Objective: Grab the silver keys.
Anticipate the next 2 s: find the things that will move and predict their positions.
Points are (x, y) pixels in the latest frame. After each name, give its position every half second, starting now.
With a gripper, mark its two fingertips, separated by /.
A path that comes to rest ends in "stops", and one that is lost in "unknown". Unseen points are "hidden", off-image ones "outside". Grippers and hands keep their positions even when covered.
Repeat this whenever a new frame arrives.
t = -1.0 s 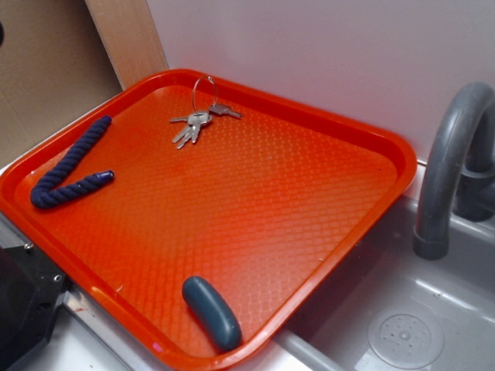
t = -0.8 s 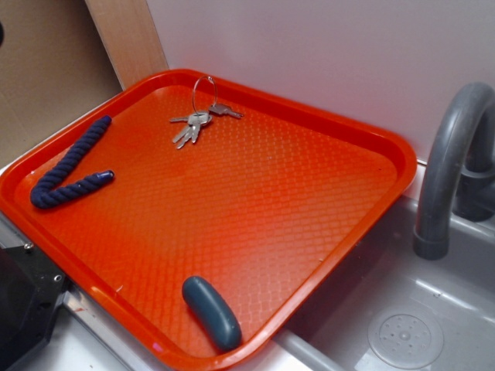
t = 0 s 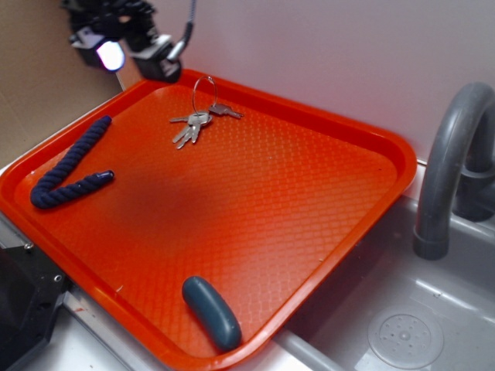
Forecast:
robot's right gripper: (118, 67)/(162, 76) (147, 64)/(189, 68) (185, 77)/(226, 84) (212, 92)/(243, 101) (216, 97)/(229, 101)

